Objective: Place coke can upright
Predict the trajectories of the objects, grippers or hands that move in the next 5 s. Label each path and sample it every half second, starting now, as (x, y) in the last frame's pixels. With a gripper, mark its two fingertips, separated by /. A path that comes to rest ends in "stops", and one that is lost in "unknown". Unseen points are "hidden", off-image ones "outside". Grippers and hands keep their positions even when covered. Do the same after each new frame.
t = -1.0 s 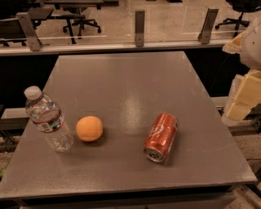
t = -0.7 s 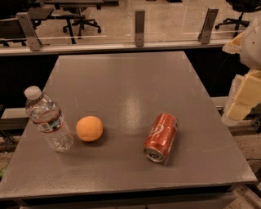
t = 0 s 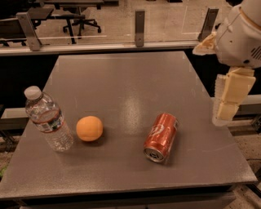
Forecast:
red coke can: (161, 138) (161, 138) (161, 138) (161, 138) (161, 138) (161, 138) (158, 131) (155, 119) (154, 106) (156, 102) (157, 97)
robot gripper: (193, 52)/(218, 124) (161, 71)/(211, 141) (138, 100)/(206, 163) (133, 118)/(202, 171) (135, 129)/(191, 169) (140, 138)/(177, 163) (140, 130)/(166, 151) (137, 113)/(157, 136) (137, 96)/(151, 118) (143, 89)/(151, 110) (148, 82)/(152, 102)

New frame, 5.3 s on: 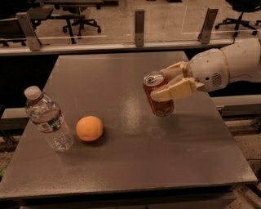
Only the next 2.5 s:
red coke can: (158, 94) (158, 96) (157, 99) (156, 101) (156, 104) (156, 106)
robot gripper: (152, 78)/(152, 96) (154, 79)/(153, 98) (154, 82)/(153, 100) (154, 84)/(153, 102) (154, 87)/(153, 105) (156, 79)/(162, 117)

